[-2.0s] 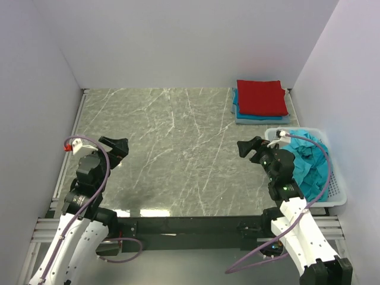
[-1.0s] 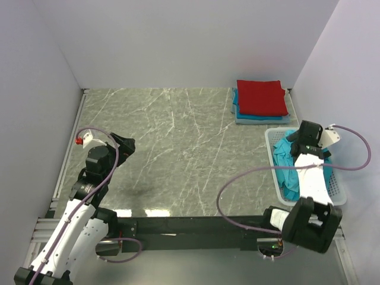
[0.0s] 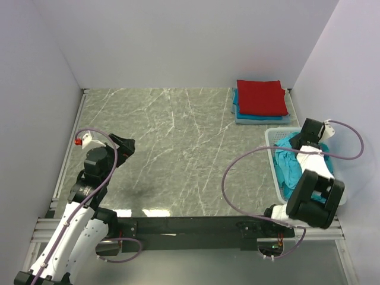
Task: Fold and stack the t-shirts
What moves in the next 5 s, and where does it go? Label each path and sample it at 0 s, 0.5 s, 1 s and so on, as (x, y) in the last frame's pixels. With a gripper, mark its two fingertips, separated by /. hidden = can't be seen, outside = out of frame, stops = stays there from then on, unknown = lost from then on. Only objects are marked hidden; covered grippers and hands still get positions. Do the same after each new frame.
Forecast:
turquoise t-shirt: (302, 157) (302, 132) (285, 100) (209, 106) (180, 132) (192, 132) stops
robot's left gripper: (119, 151)/(133, 140) (119, 151)/(133, 140) (118, 153)/(132, 141) (116, 157)/(129, 144) (114, 163)/(126, 149) (137, 169)/(150, 158) (150, 172)/(164, 164) (164, 161)/(164, 161) (160, 160)/(160, 160) (157, 160)/(157, 160) (152, 156)/(152, 156)
robot's right gripper: (296, 143)/(296, 143) (319, 112)/(319, 112) (290, 65)/(290, 65) (201, 83)/(202, 82) (182, 106)/(182, 106) (208, 113)/(222, 117) (222, 130)/(237, 134) (223, 142)/(238, 145) (201, 153)/(214, 151) (201, 148)/(210, 147) (216, 140)/(216, 140)

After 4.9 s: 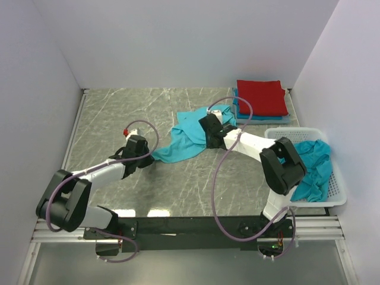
turquoise t-shirt: (193, 132) (193, 135) (187, 137) (189, 160) (189, 168) (189, 172) stops
robot's left gripper: (153, 158)/(153, 158) (130, 125)/(130, 125) (79, 108)/(79, 108) (105, 106)/(105, 106) (122, 145)/(122, 145) (123, 143)/(123, 143) (120, 145)/(122, 143) (114, 151)/(128, 137) (146, 179)/(161, 170) (153, 184)/(164, 179) (158, 183)/(158, 183)
robot's right gripper: (214, 143)/(214, 143) (232, 111)/(232, 111) (261, 108)/(261, 108) (233, 118)/(233, 118) (216, 142)/(230, 142) (211, 163)/(225, 161) (212, 167)/(224, 166) (213, 167)/(225, 166) (220, 163)/(220, 163) (221, 164)/(221, 164) (215, 170)/(220, 169)

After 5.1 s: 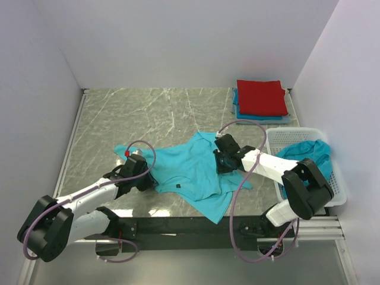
turquoise t-shirt: (189, 172) (191, 172) (201, 173) (190, 154) (191, 92) (183, 104) (172, 146) (172, 146) (172, 146) (172, 146) (176, 149)
robot's left gripper: (157, 183)/(157, 183) (156, 181)/(156, 181) (151, 159)/(151, 159) (143, 126)/(143, 126) (133, 27)/(133, 27) (128, 122)/(129, 122) (103, 147)/(116, 131) (125, 154)/(137, 140) (131, 152)/(143, 139) (128, 153)/(140, 139) (125, 152)/(138, 140)
robot's right gripper: (217, 171)/(220, 171) (225, 166)/(225, 166) (229, 158)/(229, 158) (229, 132)/(229, 132) (237, 40)/(237, 40) (210, 152)/(211, 152) (202, 170)/(215, 167) (193, 168)/(208, 165) (194, 179)/(204, 177) (199, 178)/(199, 178) (213, 192)/(213, 192)

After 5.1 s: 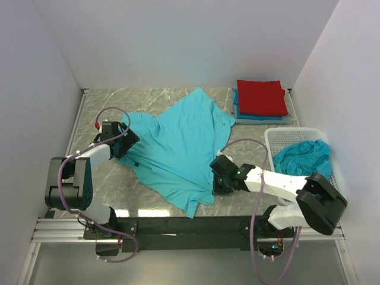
turquoise t-shirt: (177, 150) (177, 149) (169, 145) (165, 142) (159, 131) (163, 135) (165, 138) (165, 138) (165, 138) (164, 138) (163, 142)
robot's left gripper: (125, 152)/(138, 139) (126, 152)/(139, 139) (120, 152)/(133, 139) (117, 135)/(130, 124) (127, 107)/(139, 98) (132, 108)/(142, 99) (123, 127)/(135, 116) (121, 180)/(130, 163) (125, 174)/(125, 174) (112, 171)/(112, 171) (96, 172)/(96, 172)
robot's right gripper: (214, 194)/(214, 194) (217, 199)/(217, 199) (219, 194)/(220, 194) (208, 144)/(220, 146) (198, 129)/(212, 129) (201, 153)/(215, 154) (208, 159)/(224, 160) (218, 165)/(234, 167) (215, 169)/(230, 170) (209, 180)/(223, 179) (219, 180)/(219, 180)

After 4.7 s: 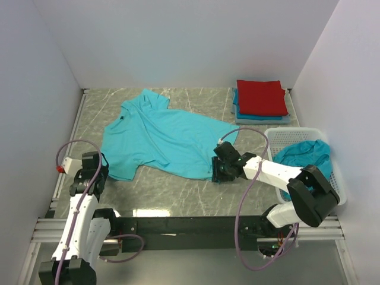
turquoise t-shirt: (162, 140) (164, 145) (162, 143) (165, 139) (166, 148) (166, 148) (166, 148) (166, 148) (166, 148) (169, 154) (171, 158)
robot's left gripper: (102, 170)/(102, 170) (93, 174)/(93, 174) (93, 163)/(93, 163) (92, 140)/(92, 140) (98, 168)/(98, 168) (100, 171)/(100, 171) (100, 171)/(100, 171) (100, 172)/(100, 172) (100, 175)/(100, 175) (98, 180)/(98, 180) (94, 193)/(95, 171)
robot's right gripper: (212, 180)/(220, 180) (224, 185)/(224, 185) (221, 167)/(221, 167) (219, 148)/(219, 148) (224, 194)/(233, 195) (220, 178)/(229, 178) (218, 176)/(226, 176) (220, 175)/(223, 174) (224, 180)/(224, 180) (222, 209)/(222, 209) (224, 216)/(237, 216)

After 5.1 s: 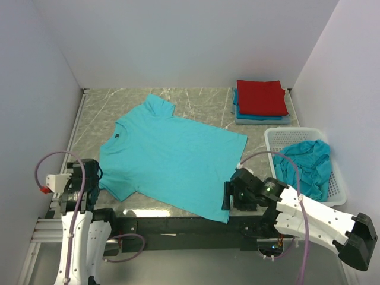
turquoise t-shirt: (171, 159) (171, 159) (171, 159) (168, 155) (158, 143) (156, 140) stops
robot's left gripper: (90, 188)/(91, 166) (114, 139)/(123, 122) (143, 111)/(154, 100) (139, 111)/(149, 101) (124, 105)/(133, 93) (123, 103)/(131, 91) (99, 107)/(110, 92) (94, 170)/(101, 151) (103, 186)/(108, 169) (106, 182)/(109, 172) (108, 173)/(108, 173)
robot's right gripper: (223, 208)/(239, 209) (218, 157)/(236, 161) (214, 139)/(230, 142) (206, 130)/(221, 132) (201, 113)/(214, 115) (205, 105)/(219, 107) (209, 105)/(225, 107) (218, 146)/(234, 148) (217, 150)/(233, 153) stops

